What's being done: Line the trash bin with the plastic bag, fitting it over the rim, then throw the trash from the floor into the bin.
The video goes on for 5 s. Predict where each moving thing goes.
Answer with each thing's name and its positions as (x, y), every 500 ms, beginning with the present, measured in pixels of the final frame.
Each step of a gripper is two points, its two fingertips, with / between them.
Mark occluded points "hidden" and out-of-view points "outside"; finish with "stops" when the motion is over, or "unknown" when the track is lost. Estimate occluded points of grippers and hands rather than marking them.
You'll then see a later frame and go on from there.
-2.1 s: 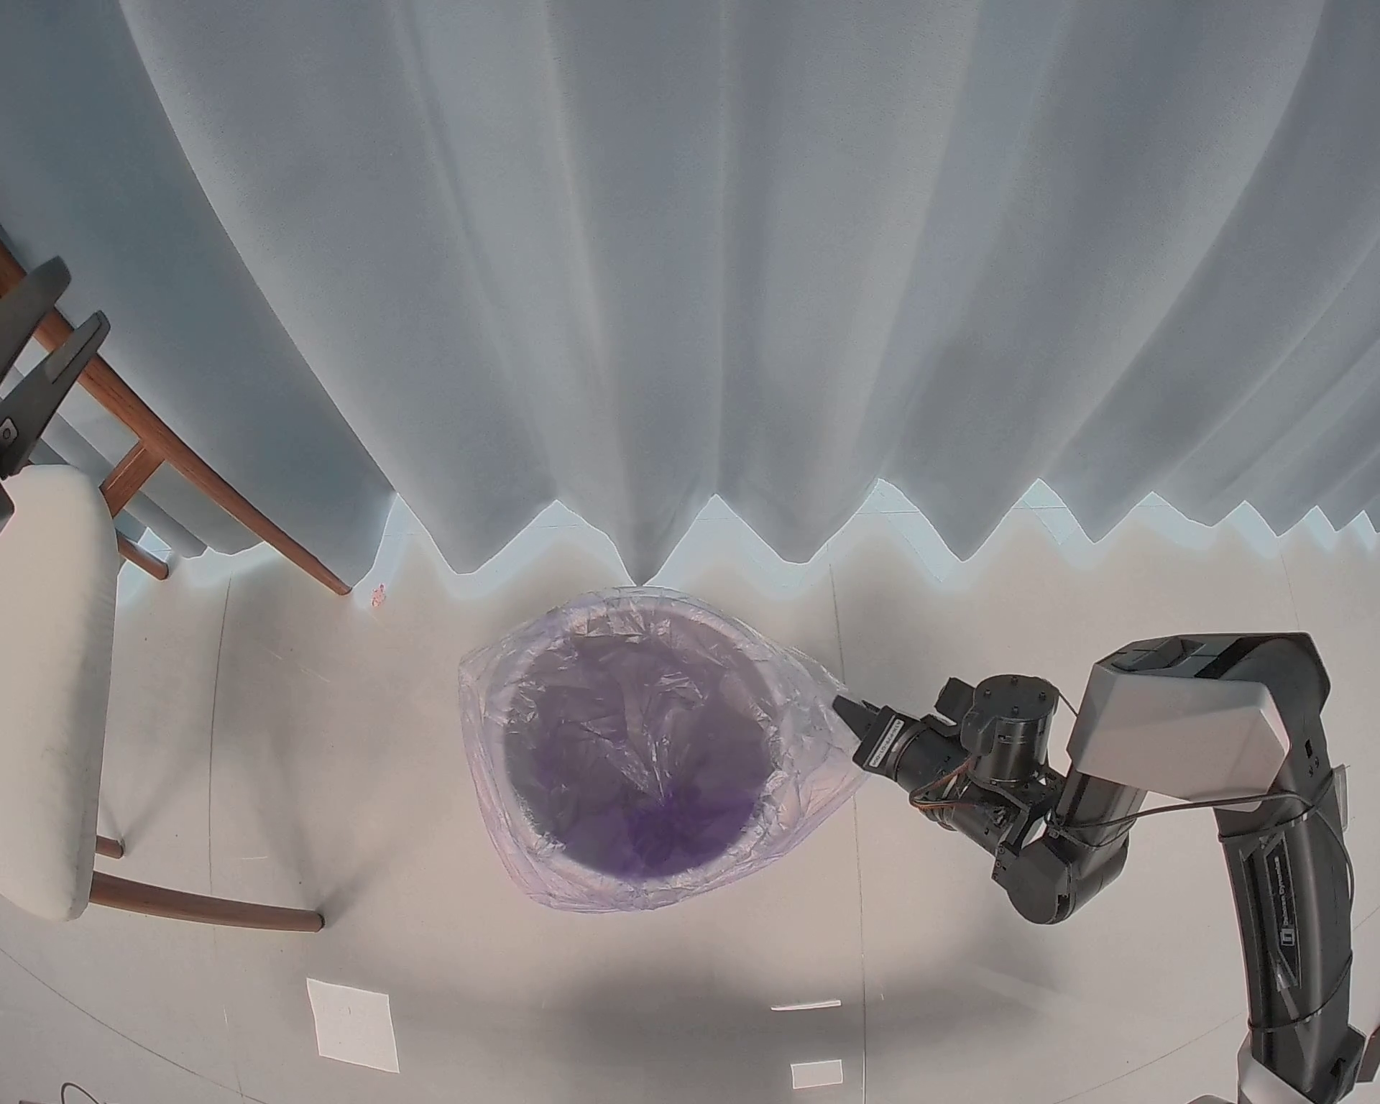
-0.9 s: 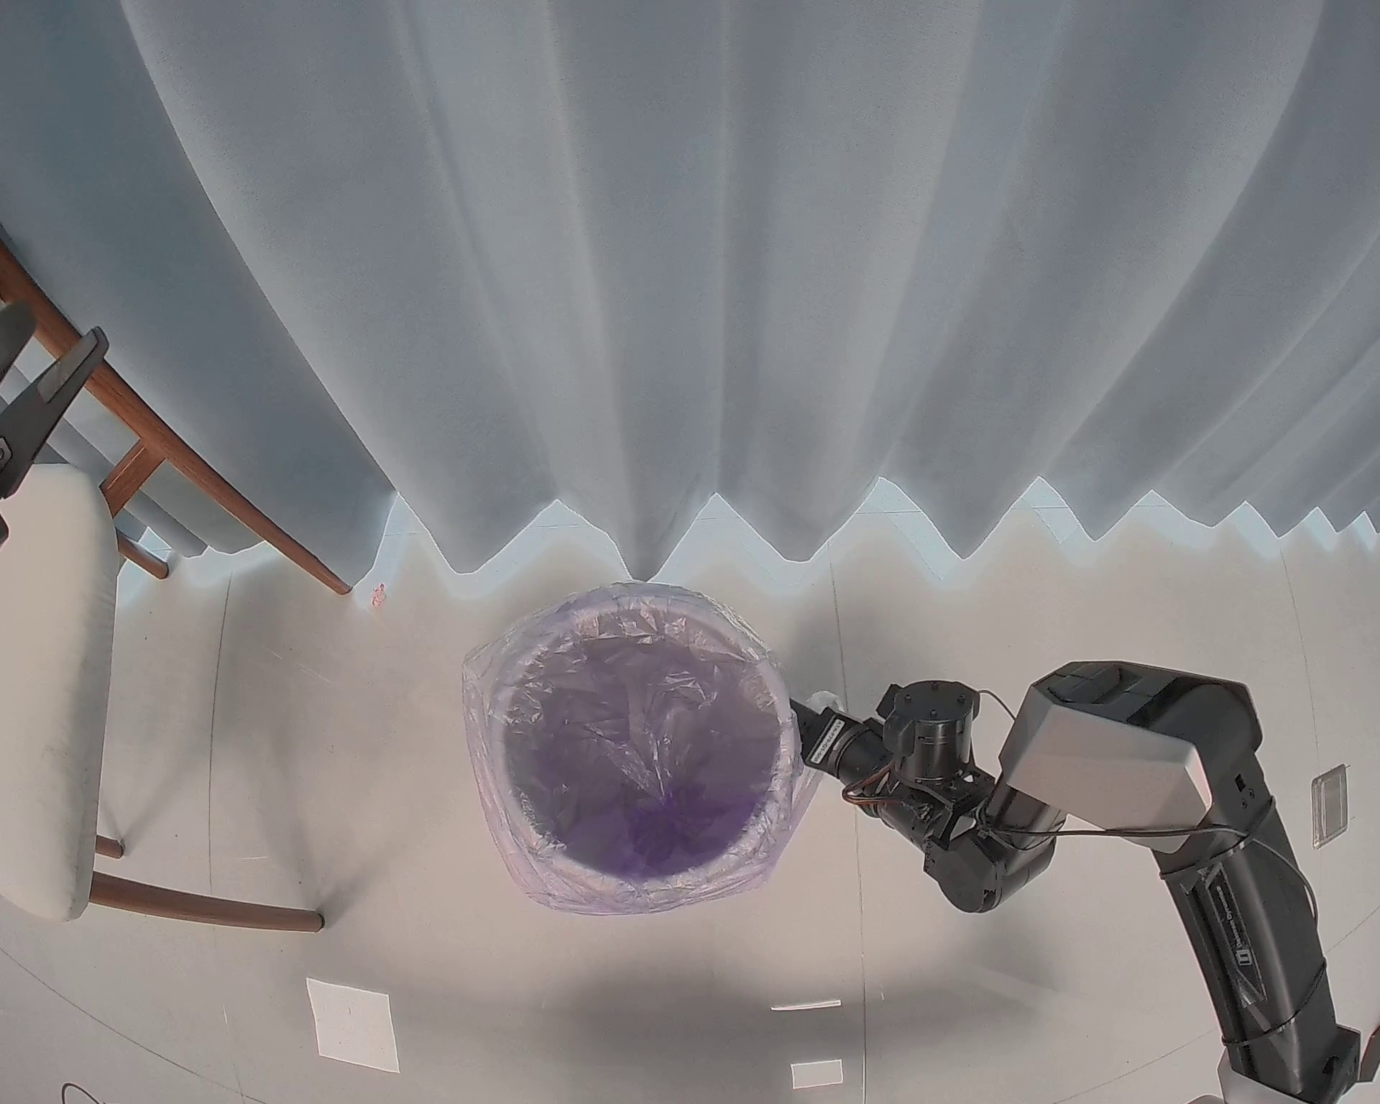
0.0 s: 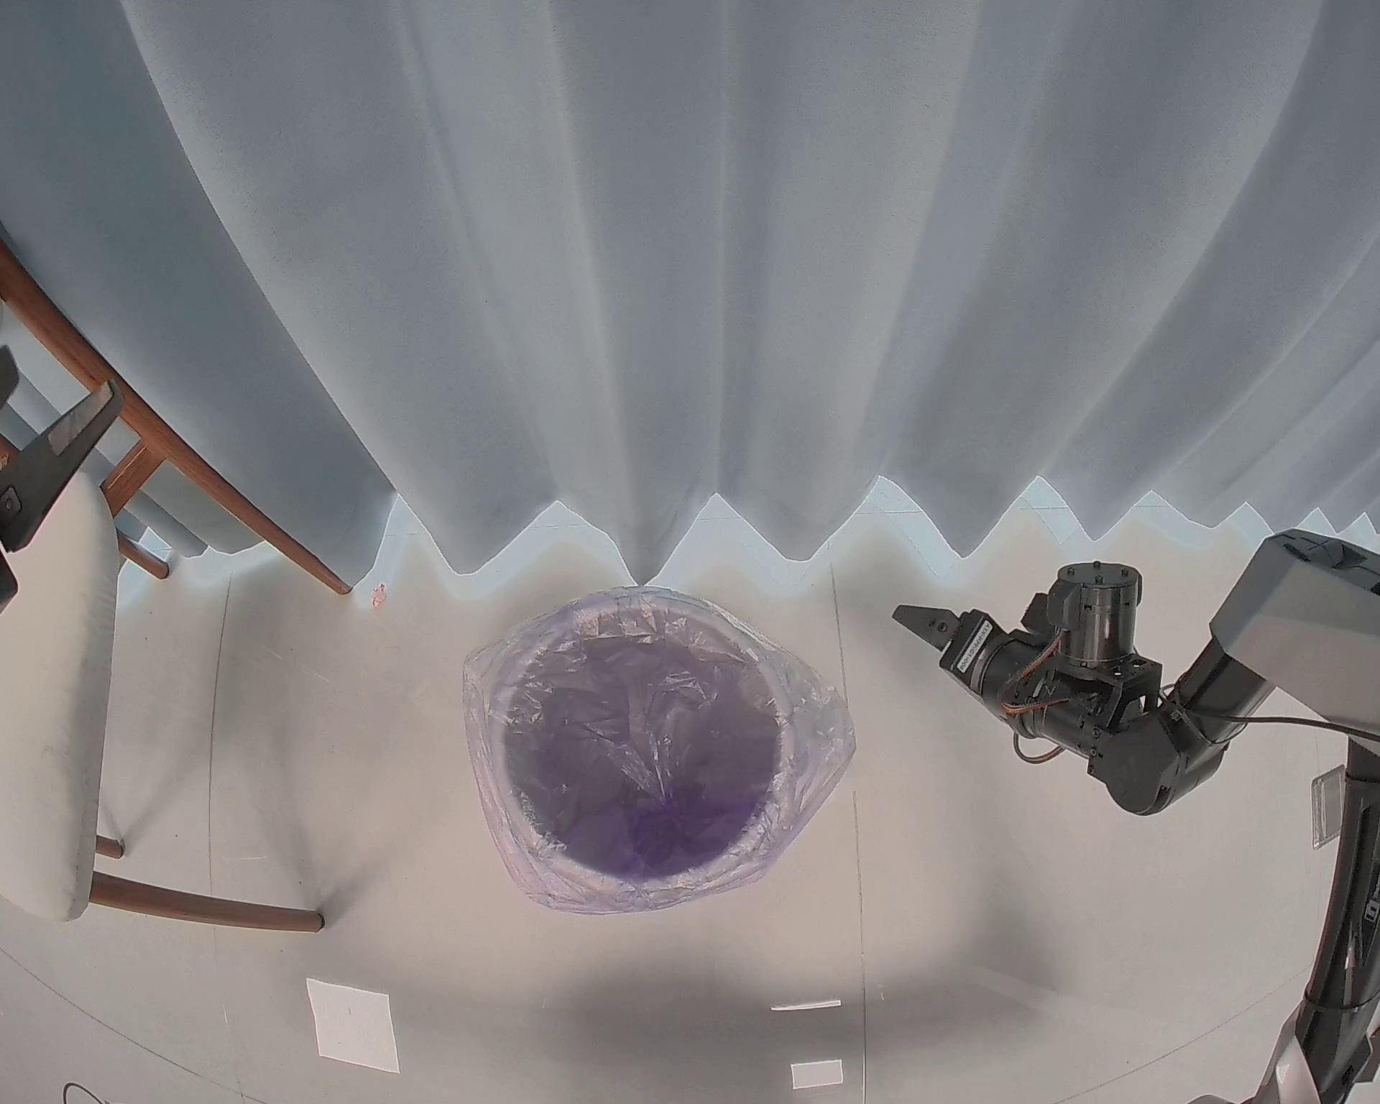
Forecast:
round trash bin: (643, 744) (643, 744) (643, 730) (644, 690) (646, 656) (649, 640) (645, 637) (630, 636) (604, 642) (593, 706) (624, 759)
purple plastic bag: (647, 750) (647, 750) (647, 737) (648, 697) (650, 662) (651, 647) (649, 641) (638, 639) (615, 644) (598, 714) (616, 756)
crumpled white paper: (804, 735) (804, 735) (804, 735) hidden hidden hidden hidden (813, 668) (813, 668) hidden (813, 668)
robot's left gripper: (105, 383)/outside (101, 370)/outside (103, 396)/outside (118, 398)/outside (134, 493)/outside (183, 556)/(8, 516) (183, 500)/(15, 441) (180, 506)/(7, 452) (165, 479)/outside (133, 461)/outside (131, 469)/outside
robot's right gripper: (902, 618)/(961, 669) (882, 625)/(960, 645) (767, 841)/(865, 862) (648, 805)/(751, 846) (637, 773)/(739, 822) (648, 701)/(741, 757) (638, 698)/(726, 752) (641, 717)/(727, 767) (642, 699)/(713, 740) (699, 722)/(714, 725) (749, 713)/(762, 712)

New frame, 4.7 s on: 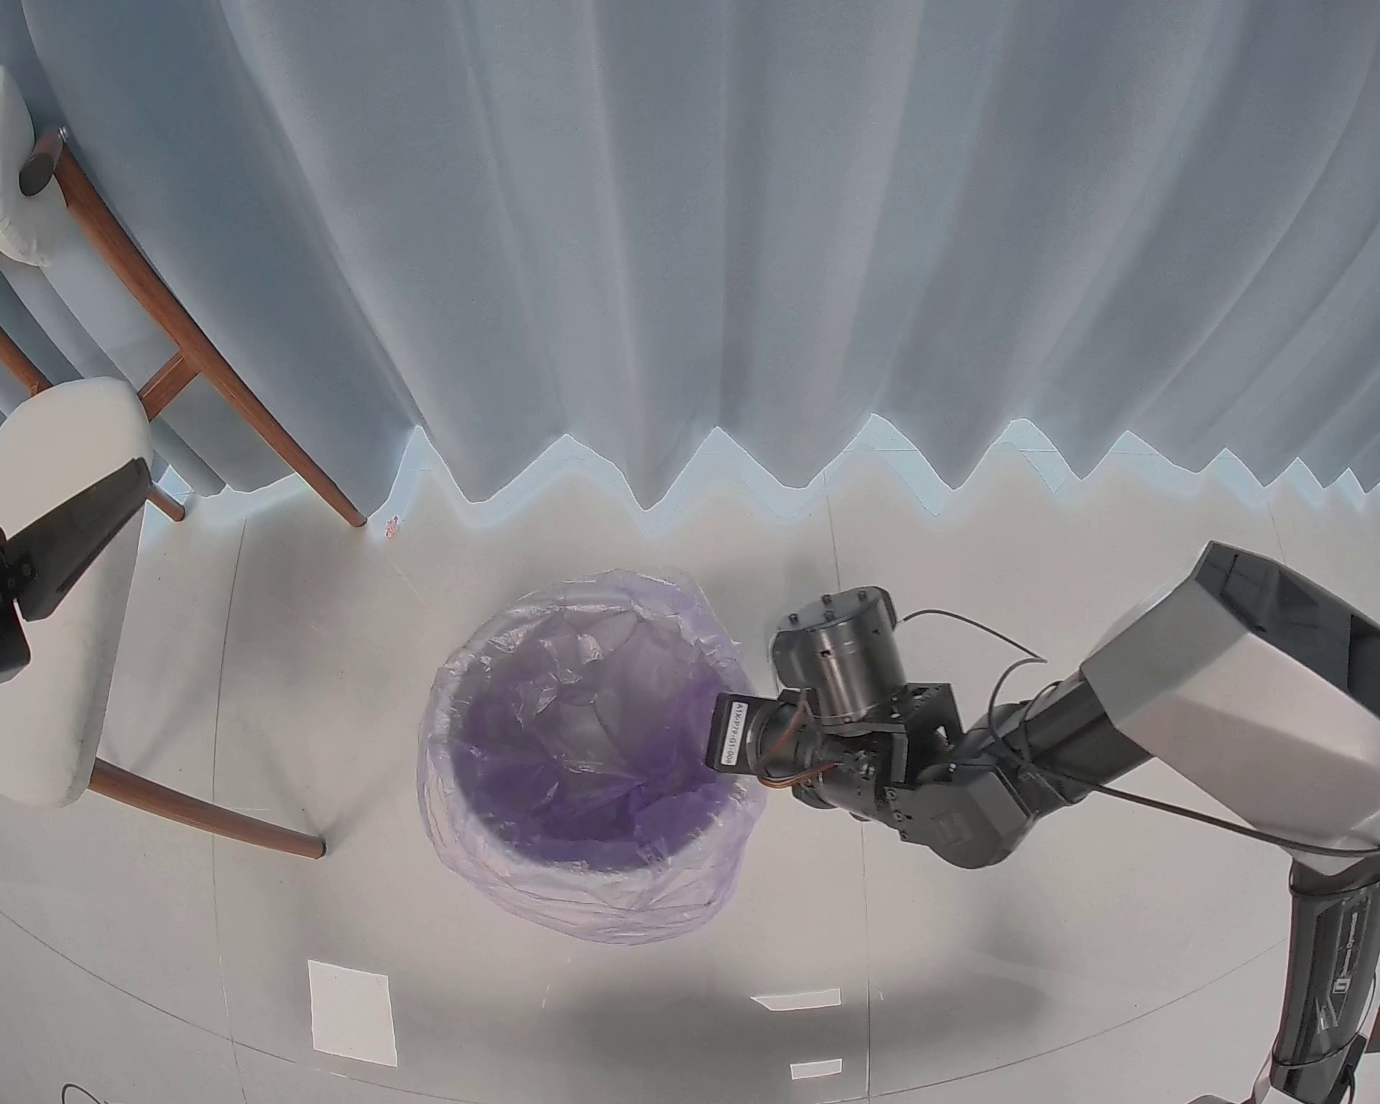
round trash bin: (593, 746) (645, 768) (678, 753) (711, 738) (702, 756) (687, 781) (679, 804) (679, 811) (680, 771) (683, 740) (688, 756)
purple plastic bag: (593, 759) (632, 755) (664, 747) (696, 739) (692, 753) (681, 772) (675, 789) (677, 798) (677, 781) stops
robot's left gripper: (129, 463)/outside (136, 468)/outside (215, 550)/(148, 461) (414, 866)/(385, 804) (526, 997)/(560, 953) (559, 1009)/(610, 968) (587, 1003)/(642, 961) (617, 1007)/(620, 1005) (620, 1036)/(623, 1035) (612, 1041)/(615, 1040) (600, 1008)/(615, 1004)
robot's right gripper: (724, 719)/(739, 720) (772, 715)/(783, 714) (824, 699)/(832, 701) (835, 679)/(844, 682) (825, 684)/(834, 687) (804, 710)/(814, 711) (795, 726)/(806, 726) (795, 729)/(805, 729) (802, 712)/(812, 714) (814, 680)/(823, 683) (818, 686)/(826, 689)

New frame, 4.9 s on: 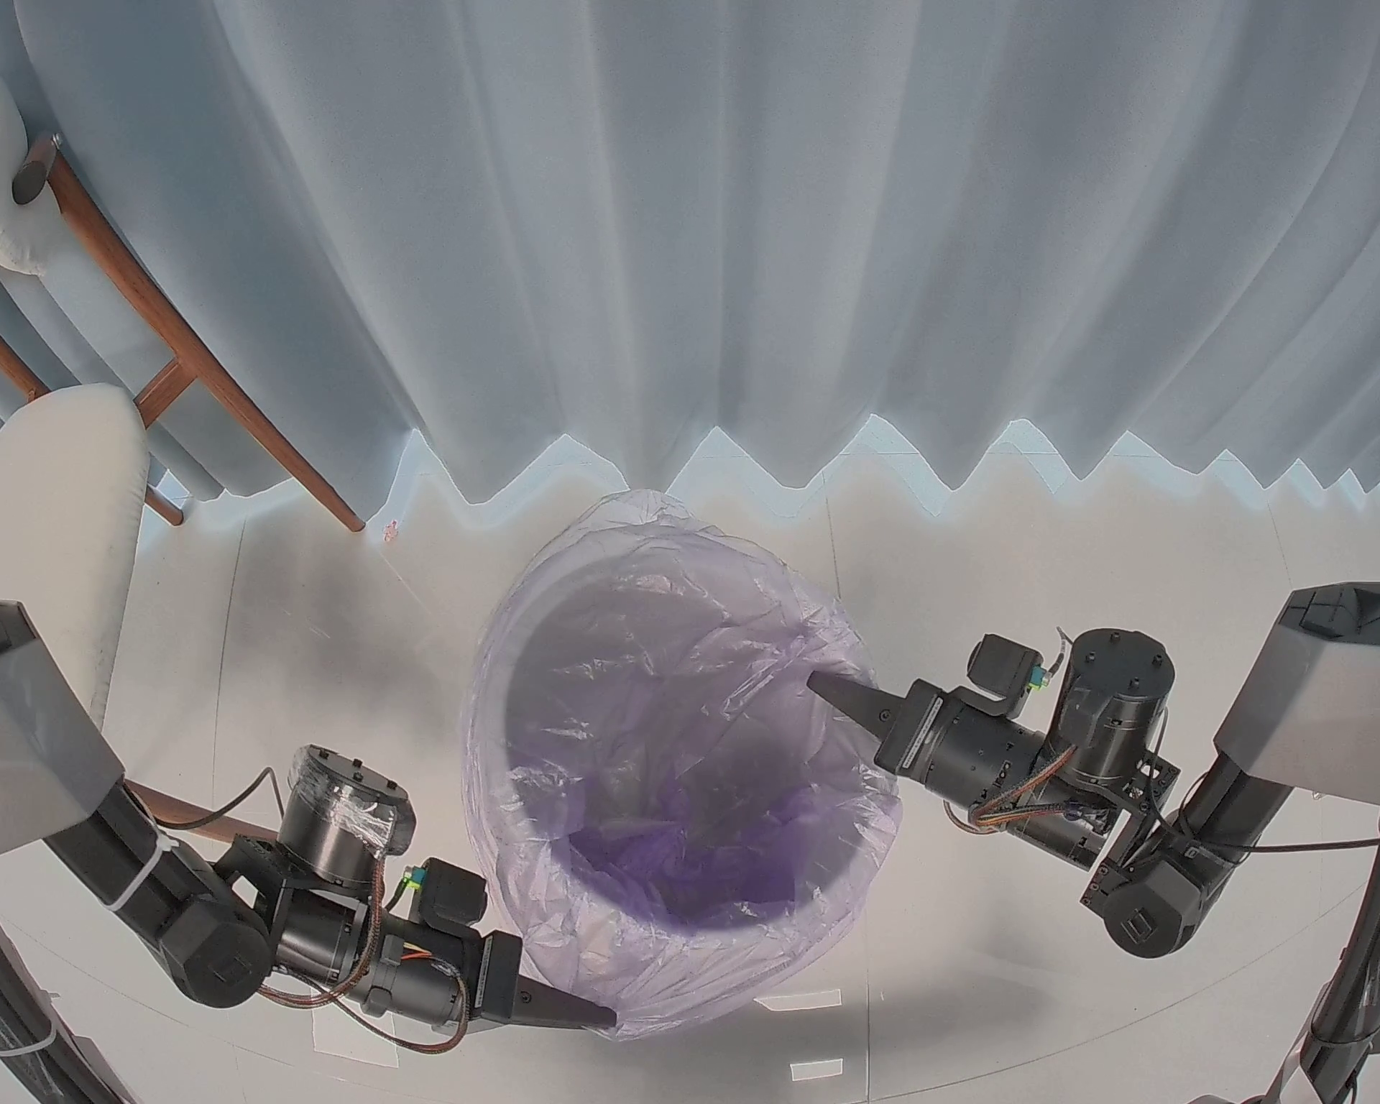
round trash bin: (688, 744) (690, 807) (691, 870) (703, 934) (694, 935) (664, 924) (623, 950) (604, 957) (614, 922) (634, 864) (669, 763)
purple plastic bag: (679, 761) (684, 810) (688, 858) (699, 911) (687, 906) (655, 887) (617, 909) (601, 930) (613, 915) (633, 872) (662, 778)
robot's left gripper: (607, 1019)/(612, 1018) (572, 1004)/(624, 991) (477, 1050)/(427, 1084) (386, 851)/(331, 798) (376, 775)/(369, 699) (392, 787)/(419, 716) (419, 814)/(450, 743) (444, 800)/(446, 797) (457, 818)/(459, 815) (417, 811)/(448, 749) (402, 797)/(429, 736)
robot's right gripper: (818, 683)/(826, 686) (819, 704)/(828, 706) (812, 781)/(821, 779) (807, 828)/(816, 823) (799, 800)/(810, 792) (768, 803)/(779, 795) (729, 839)/(741, 831) (724, 848)/(736, 840) (735, 809)/(746, 802) (788, 720)/(798, 717) (865, 591)/(875, 595)

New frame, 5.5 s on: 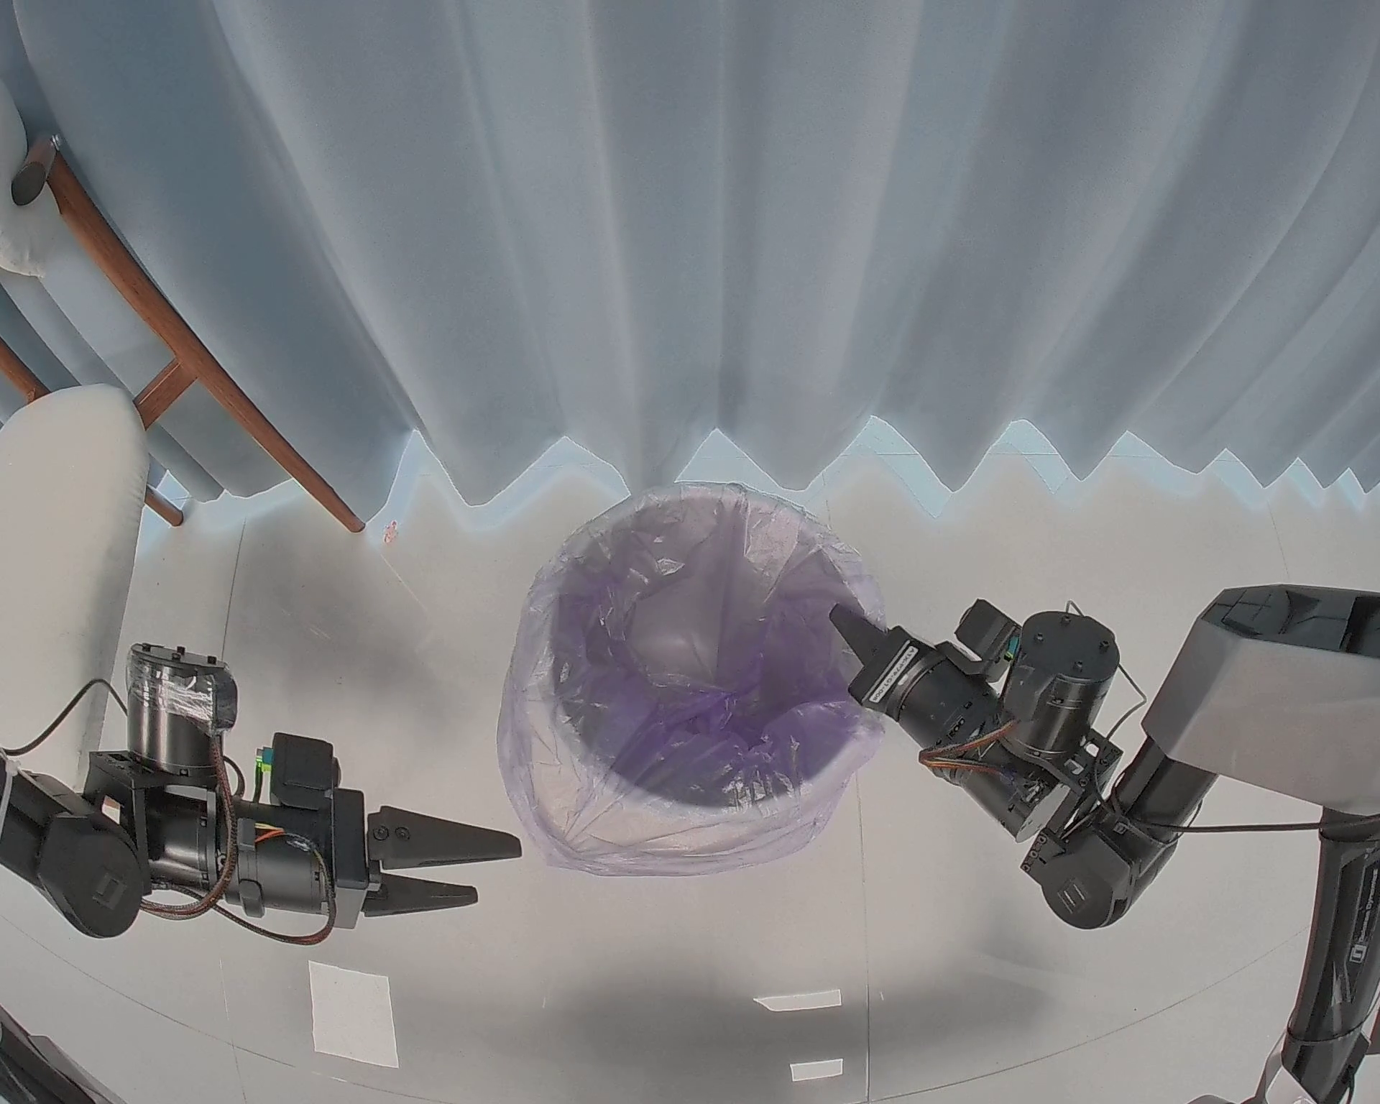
round trash bin: (703, 662) (680, 678) (668, 678) (680, 648) (694, 613) (707, 604) (709, 607) (691, 668) (663, 715) (633, 747) (630, 770)
purple plastic bag: (690, 683) (668, 697) (657, 696) (665, 668) (680, 636) (687, 635) (688, 640) (679, 698) (659, 738) (632, 762) (632, 781)
robot's left gripper: (474, 891)/(512, 847) (504, 916)/(549, 865) (502, 909)/(546, 856) (502, 916)/(545, 863) (493, 901)/(533, 847) (495, 917)/(537, 865) (526, 950)/(568, 927) (517, 1009)/(524, 1067) (429, 813)/(366, 820) (373, 709)/(289, 635) (377, 722)/(296, 655)
robot's right gripper: (840, 614)/(850, 619) (827, 617)/(837, 622) (808, 628)/(818, 632) (831, 586)/(840, 592) (848, 563)/(855, 572) (856, 559)/(862, 569) (858, 559)/(864, 569) (833, 622)/(842, 629) (790, 660)/(801, 665) (755, 696)/(767, 697) (701, 704)/(781, 725)

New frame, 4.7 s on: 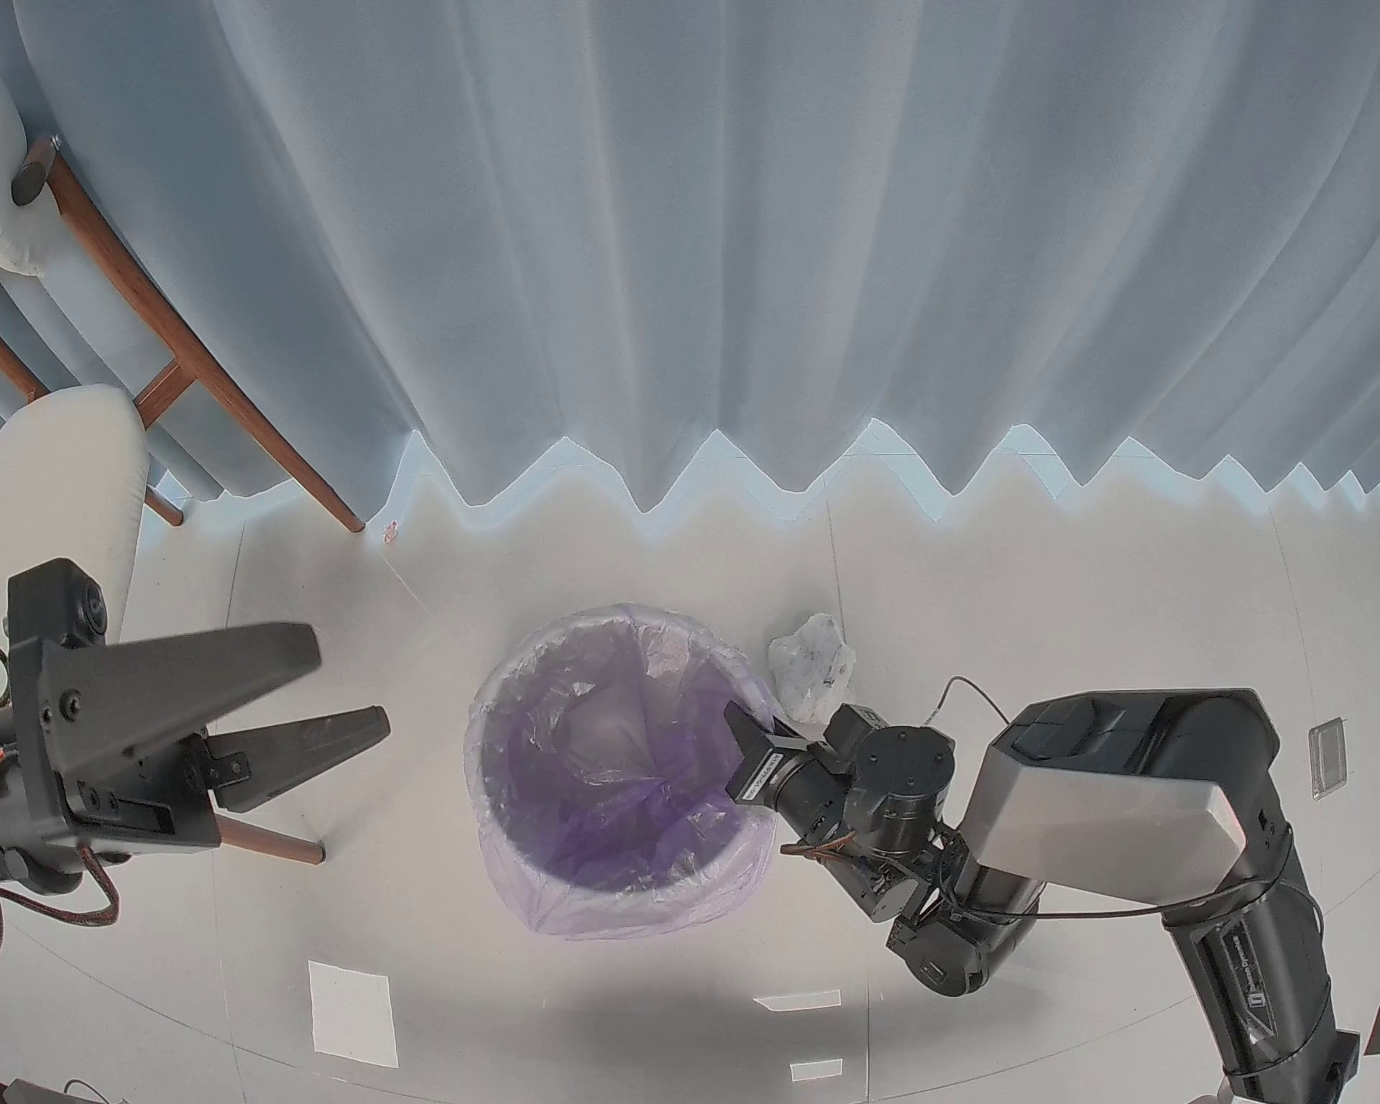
crumpled white paper: (813, 668) (813, 668) (813, 668) (813, 668) (825, 652) (854, 611) (879, 581) (864, 594) (712, 707) (649, 755) (645, 760)
robot's left gripper: (375, 719)/(292, 650) (357, 680)/(268, 601) (279, 558)/(192, 455) (252, 517)/(167, 415) (248, 513)/(165, 414) (247, 512)/(164, 413) (248, 516)/(166, 421) (248, 521)/(165, 430) (247, 523)/(161, 434) (242, 520)/(153, 431) (198, 511)/(128, 541)
robot's right gripper: (735, 709)/(752, 712) (742, 663)/(821, 689) (842, 578)/(916, 609) (802, 608)/(879, 619) (779, 689)/(852, 686) (824, 639)/(839, 640) (879, 596)/(895, 599) (824, 617)/(844, 612) (652, 771)/(675, 758) (578, 827)/(690, 765) (799, 702)/(913, 656)

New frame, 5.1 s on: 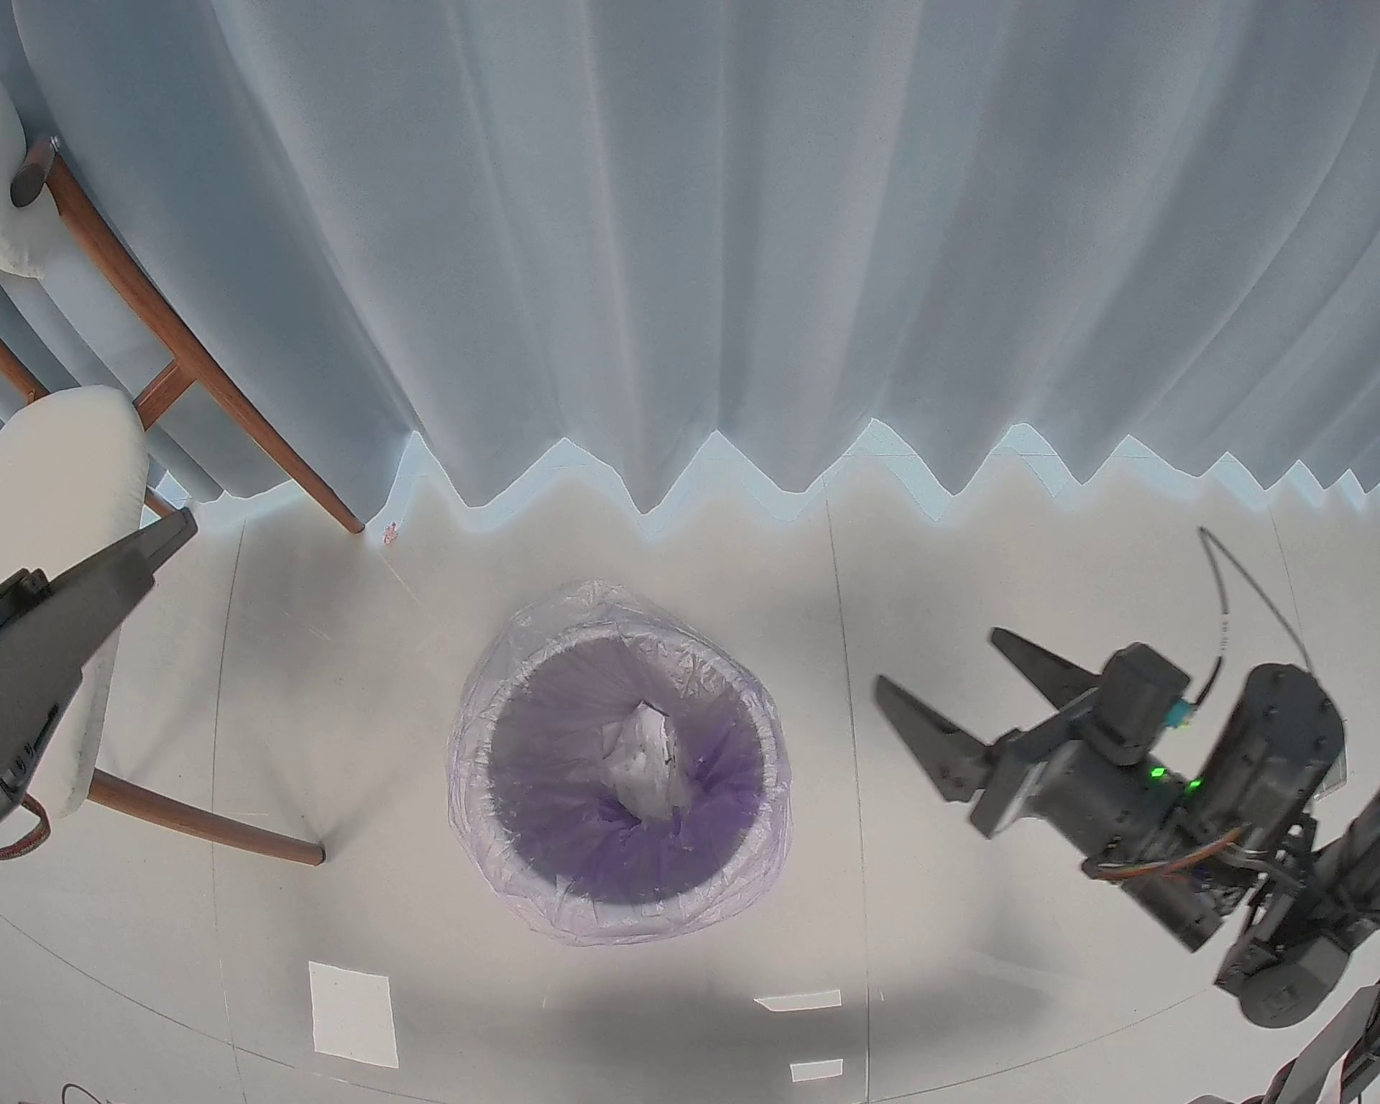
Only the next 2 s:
robot's left gripper: (177, 515)/(126, 568) (96, 697)/(106, 836) (64, 857)/(154, 916) (78, 928)/(177, 979) (69, 929)/(167, 983)
robot's right gripper: (889, 689)/(999, 646) (1201, 727)/(1283, 691) (1308, 855)/(1379, 815) (1317, 902)/outside (1298, 927)/(1373, 875)

